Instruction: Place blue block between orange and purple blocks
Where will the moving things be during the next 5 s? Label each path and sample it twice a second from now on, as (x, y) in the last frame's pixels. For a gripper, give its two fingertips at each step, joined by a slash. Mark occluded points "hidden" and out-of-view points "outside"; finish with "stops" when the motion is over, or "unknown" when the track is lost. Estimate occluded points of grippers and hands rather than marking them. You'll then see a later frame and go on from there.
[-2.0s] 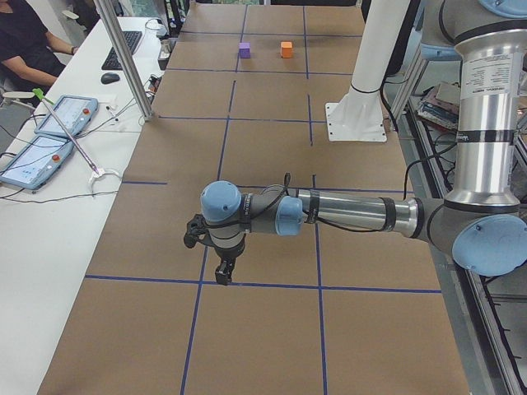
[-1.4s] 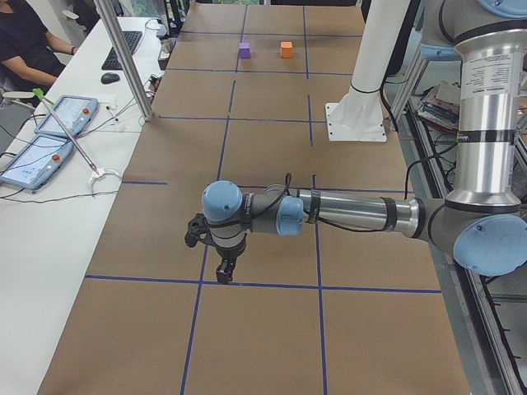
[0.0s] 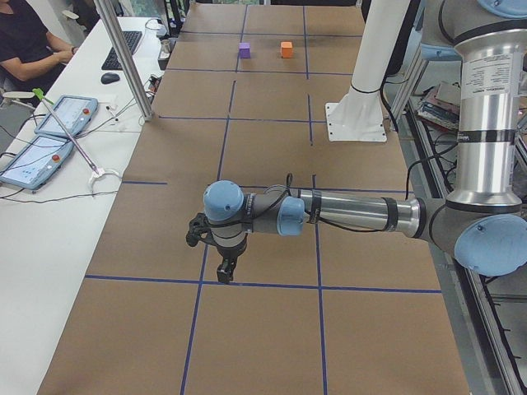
blue block: hidden hidden hidden hidden (248, 207) (246, 200) (244, 193) (244, 180) (249, 144) (252, 122) (253, 117)
robot's left gripper: (230, 278)/(241, 250) (233, 272)/(243, 244) (239, 247)/(245, 222) (251, 222)/(251, 200) (255, 213)/(255, 193) (245, 215)/(246, 196) (243, 214)/(243, 199) (234, 185)/(236, 174) (239, 143)/(241, 133) (245, 123)/(247, 115) (247, 120)/(249, 113)

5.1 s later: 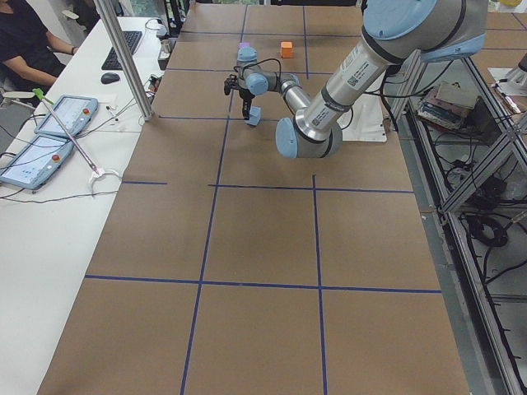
robot's left gripper: (247, 120)/(249, 113) (246, 119)/(248, 111) (243, 112)/(245, 99) (246, 116)/(249, 101) (251, 132)/(255, 116) (254, 150)/(260, 133) stops
robot's right gripper: (280, 4)/outside (280, 4)/outside (273, 11)/(273, 5) (261, 34)/(265, 29) (259, 72)/(265, 66) (257, 101)/(265, 92) (250, 110)/(258, 100) (250, 115)/(257, 105) (250, 119)/(256, 109) (249, 120)/(254, 112) (249, 109)/(253, 103)

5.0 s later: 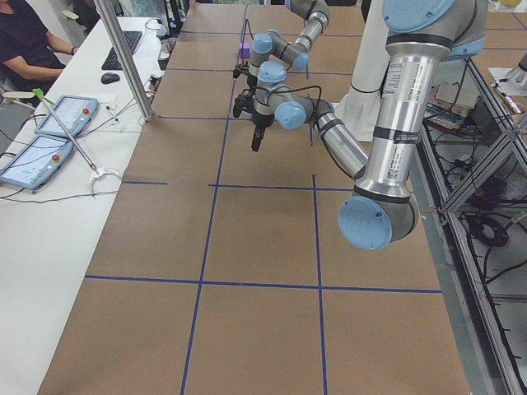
robot's left gripper: (255, 151)/(260, 134) (255, 151)/(260, 134) (255, 151)/(260, 134) (255, 150)/(260, 133) (255, 149)/(261, 132) (255, 149)/(261, 132) (255, 149)/(261, 132) (255, 149)/(261, 132) (255, 149)/(261, 132) (256, 155)/(261, 138) (250, 176)/(261, 160)
robot's right gripper: (249, 111)/(252, 105) (261, 75)/(264, 70) (273, 51)/(273, 45) (273, 47)/(274, 42) (270, 50)/(271, 45) (269, 52)/(270, 46) (267, 52)/(268, 47) (267, 52)/(267, 47) (266, 52)/(267, 45) (264, 45)/(265, 37) (265, 24)/(266, 17)

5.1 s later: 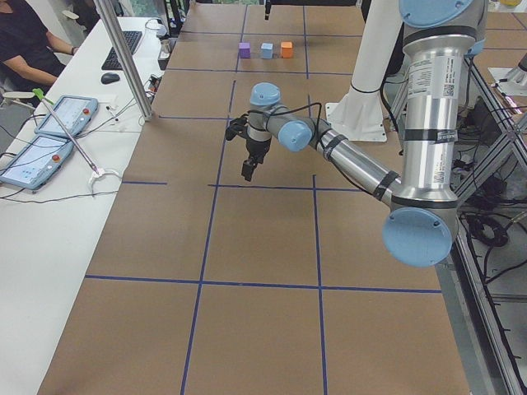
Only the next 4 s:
robot's left gripper: (248, 180)/(259, 164) (242, 203)/(255, 184) (238, 232)/(250, 210) (239, 259)/(249, 233) (241, 268)/(250, 240) (245, 266)/(251, 237) (245, 262)/(250, 234) (243, 259)/(249, 231) (242, 257)/(248, 229)
robot's right gripper: (267, 20)/(268, 13) (275, 6)/outside outside stops

